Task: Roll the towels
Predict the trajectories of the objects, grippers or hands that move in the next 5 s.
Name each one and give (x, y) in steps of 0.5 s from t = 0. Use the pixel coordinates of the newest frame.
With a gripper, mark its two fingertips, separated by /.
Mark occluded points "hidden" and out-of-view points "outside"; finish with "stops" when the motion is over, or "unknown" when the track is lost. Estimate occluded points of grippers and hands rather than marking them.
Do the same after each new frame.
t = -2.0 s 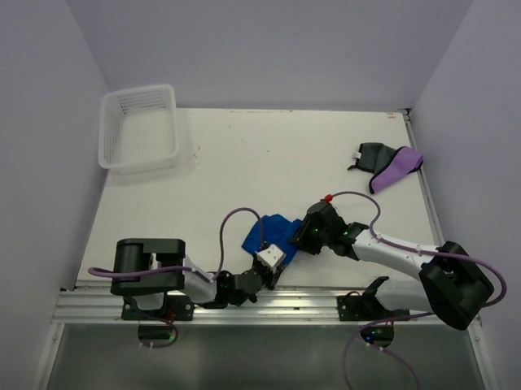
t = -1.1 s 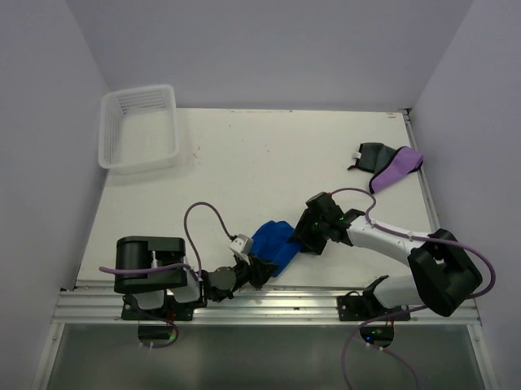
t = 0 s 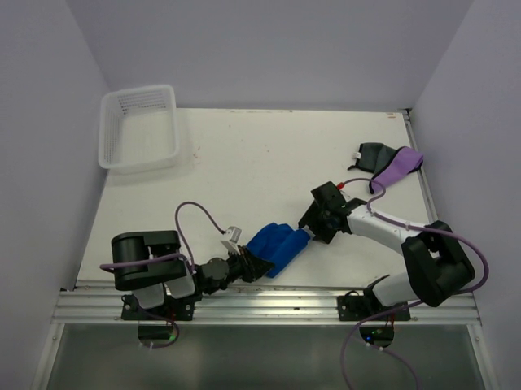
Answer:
robot's left gripper: (272, 262)/(274, 263) (271, 261)/(273, 260) (269, 259)/(271, 258) (269, 258)/(270, 257) (268, 257)/(269, 255) (268, 256)/(269, 254) (267, 254)/(268, 252) (253, 249)/(256, 247) (230, 245)/(238, 244) (255, 241)/(266, 250) (265, 243)/(278, 267)
robot's right gripper: (300, 227)/(314, 237) (306, 224)/(321, 234) (310, 230)/(323, 240) (299, 236)/(310, 243) (286, 244)/(299, 252) (282, 240)/(295, 248) (282, 236)/(290, 242) (281, 237)/(288, 242) (283, 237)/(289, 242) (286, 237)/(292, 241) (287, 237)/(293, 241)

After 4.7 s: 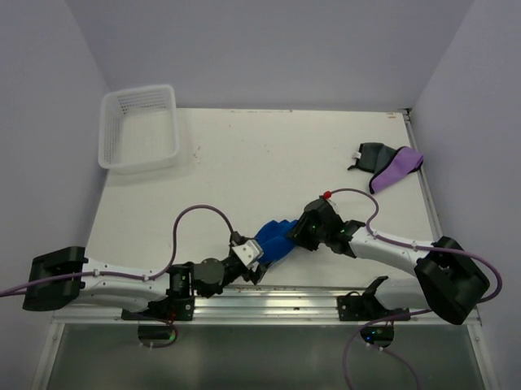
robot's left gripper: (259, 239)/(274, 258) (267, 246)/(278, 270) (274, 247)/(284, 272) (275, 249)/(286, 269) (279, 252)/(287, 261) (281, 252)/(288, 258) (276, 252)/(282, 256) (269, 253)/(274, 255) (263, 252)/(267, 252) (259, 252)/(263, 251) (257, 252)/(261, 251)
robot's right gripper: (287, 237)/(293, 241) (288, 236)/(295, 241) (289, 237)/(296, 241) (289, 237)/(296, 241) (292, 235)/(299, 240) (294, 233)/(303, 239) (289, 225)/(305, 234) (287, 217)/(305, 226) (291, 228)/(302, 234) (279, 228)/(291, 234) (269, 233)/(287, 240)

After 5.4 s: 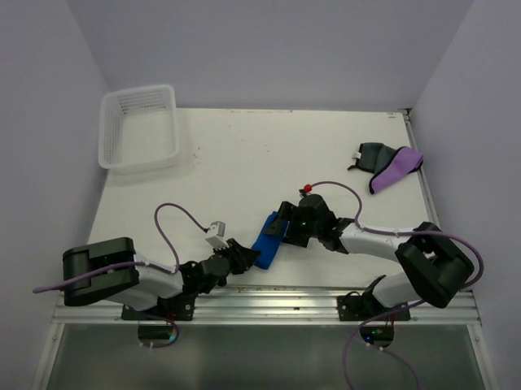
robot's left gripper: (254, 252)/(258, 251) (254, 252)/(258, 251) (254, 251)/(258, 250) (234, 249)/(257, 247) (237, 230)/(264, 236) (257, 238)/(279, 258) (267, 238)/(287, 259) (268, 242)/(280, 252) (269, 244)/(278, 251) (268, 244)/(278, 251) (265, 242)/(284, 256)

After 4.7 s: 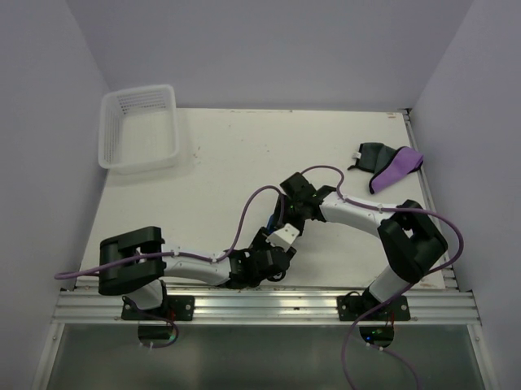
blue towel: (275, 235) (275, 235) (274, 235) (273, 236) (273, 235) (263, 216) (238, 175) (188, 127) (163, 115) (162, 128) (164, 136)
robot's left gripper: (266, 243)/(282, 255) (264, 242)/(281, 255) (264, 243)/(274, 249) (264, 244)/(274, 250) (263, 245)/(273, 251) (256, 239)/(265, 245) (230, 188)/(240, 192) (178, 130)/(189, 130) (147, 119)/(156, 118) (157, 131)/(167, 132) (155, 139)/(165, 140)
robot's right gripper: (270, 230)/(282, 235) (270, 230)/(281, 234) (269, 227)/(283, 233) (274, 217)/(292, 227) (291, 201)/(308, 212) (302, 202)/(319, 214) (307, 201)/(324, 212) (310, 202)/(327, 210) (313, 206)/(331, 211) stops

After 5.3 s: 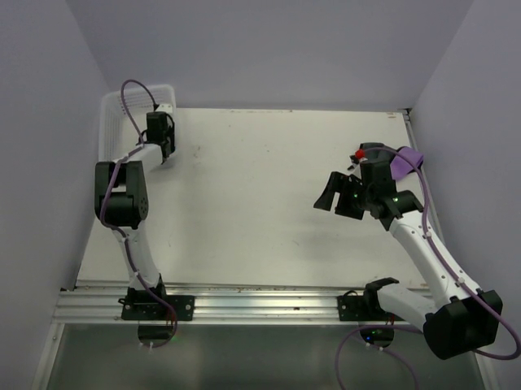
purple and grey towel: (388, 163) (388, 163) (388, 163) (388, 163) (388, 163) (388, 163) (388, 163) (388, 163) (384, 169) (378, 176) (325, 193)
robot's left gripper: (158, 144)/(167, 145) (157, 148)/(168, 149) (153, 145)/(167, 145) (152, 144)/(167, 144) (135, 118)/(160, 116) (197, 120)/(222, 126) (227, 156)/(251, 167) (226, 156)/(250, 168) (218, 154)/(244, 165) (215, 152)/(242, 163) (194, 148)/(225, 156)
robot's right gripper: (316, 205)/(335, 211) (318, 204)/(338, 210) (319, 204)/(339, 210) (320, 203)/(340, 209) (321, 198)/(341, 204) (342, 178)/(356, 185) (348, 159)/(364, 165) (347, 163)/(362, 169) (356, 167)/(362, 170) (353, 176)/(354, 176) (294, 193)/(294, 193)

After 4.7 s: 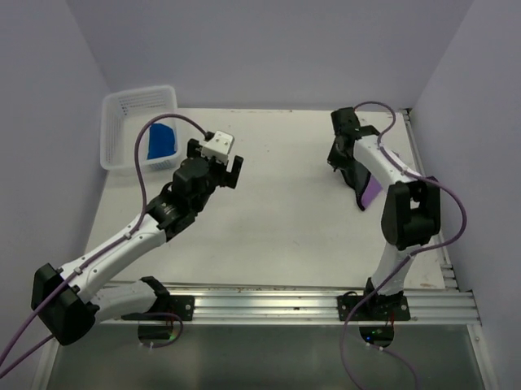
purple and grey towel: (376, 179) (299, 200) (292, 225) (296, 237) stops
robot's left gripper: (209, 151)/(236, 162) (195, 152)/(225, 159) (221, 190)/(245, 197) (241, 214)/(259, 224) (252, 224)/(259, 231) (247, 222)/(258, 234) (248, 223)/(254, 230) (252, 221)/(252, 221) (250, 217)/(257, 225) (254, 221)/(257, 225) (259, 219)/(259, 219)
robot's right gripper: (336, 167)/(336, 167) (299, 195)/(299, 195) (322, 258)/(322, 258) (319, 261)/(333, 263) (323, 238)/(339, 240) (332, 223)/(347, 227) (331, 220)/(346, 224) (333, 215)/(348, 219) (336, 211)/(349, 212) (328, 212)/(340, 211) (326, 214)/(338, 212)

